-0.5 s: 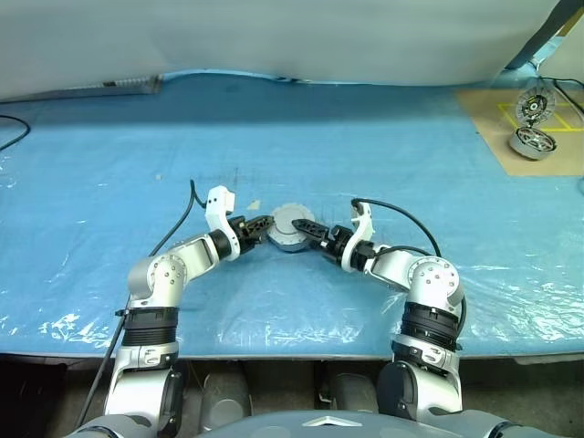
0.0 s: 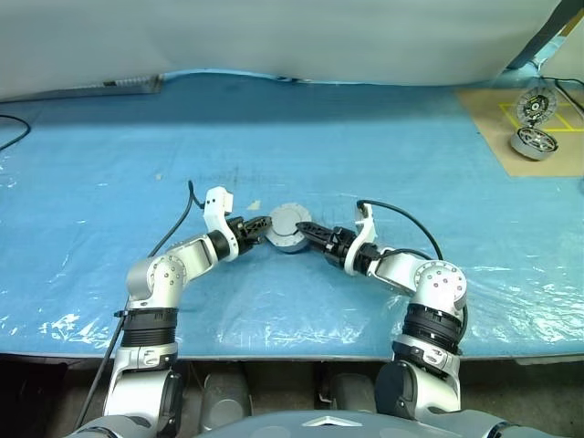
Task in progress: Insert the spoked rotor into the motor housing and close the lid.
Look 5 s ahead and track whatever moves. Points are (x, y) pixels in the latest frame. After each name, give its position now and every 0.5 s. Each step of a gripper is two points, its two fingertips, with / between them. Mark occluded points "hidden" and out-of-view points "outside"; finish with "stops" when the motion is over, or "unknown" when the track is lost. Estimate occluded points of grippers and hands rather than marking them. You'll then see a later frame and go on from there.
round grey motor housing: (289, 227) (291, 226) (293, 226) (295, 221) (296, 216) (297, 211) (284, 194) (268, 189) (270, 192) (273, 187) (275, 182)
left gripper: (272, 220)/(266, 235) (272, 220)/(266, 237) (271, 221)/(266, 239) (264, 213)/(259, 233) (255, 199)/(250, 221) (246, 184)/(241, 209) (252, 180)/(253, 207) (264, 178)/(262, 210) (265, 180)/(262, 207) (271, 173)/(266, 199) (278, 166)/(270, 190)
right gripper: (296, 224)/(300, 239) (296, 222)/(301, 239) (296, 219)/(301, 238) (300, 217)/(303, 235) (303, 215)/(306, 231) (307, 213)/(309, 226) (295, 198)/(297, 211) (279, 193)/(283, 207) (282, 199)/(287, 209) (289, 208)/(305, 206) (296, 218)/(323, 202)

